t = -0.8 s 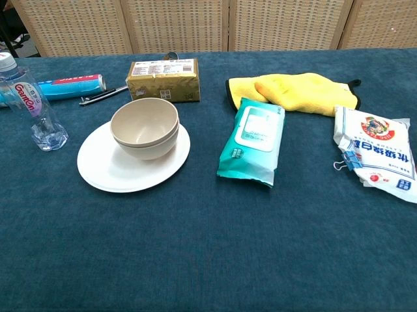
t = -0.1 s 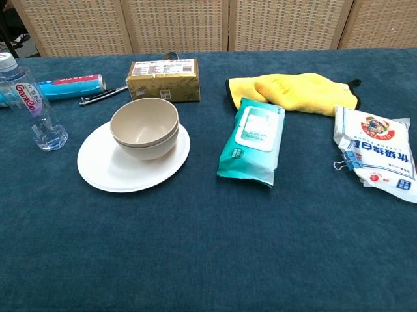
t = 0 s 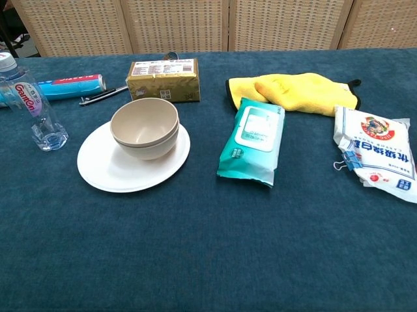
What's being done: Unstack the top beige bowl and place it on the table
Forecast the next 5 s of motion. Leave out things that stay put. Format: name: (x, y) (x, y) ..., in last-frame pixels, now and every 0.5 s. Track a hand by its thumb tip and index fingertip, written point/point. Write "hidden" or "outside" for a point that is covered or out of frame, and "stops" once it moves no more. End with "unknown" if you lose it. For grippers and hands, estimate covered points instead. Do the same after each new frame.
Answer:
beige bowl: (145, 125) (145, 125) (145, 125) (145, 125) (146, 124) (146, 123) (141, 97) (115, 96) (94, 173) (123, 225) (139, 225)
five-fingered robot hand: outside outside (113, 140)/(124, 125) (120, 142)/(130, 131) (122, 142)/(129, 134) (119, 136)/(123, 131) (112, 109)/(115, 104) (78, 112)/(81, 108) (48, 189)/(52, 187) (75, 239)/(80, 238) (86, 244)/(127, 198)

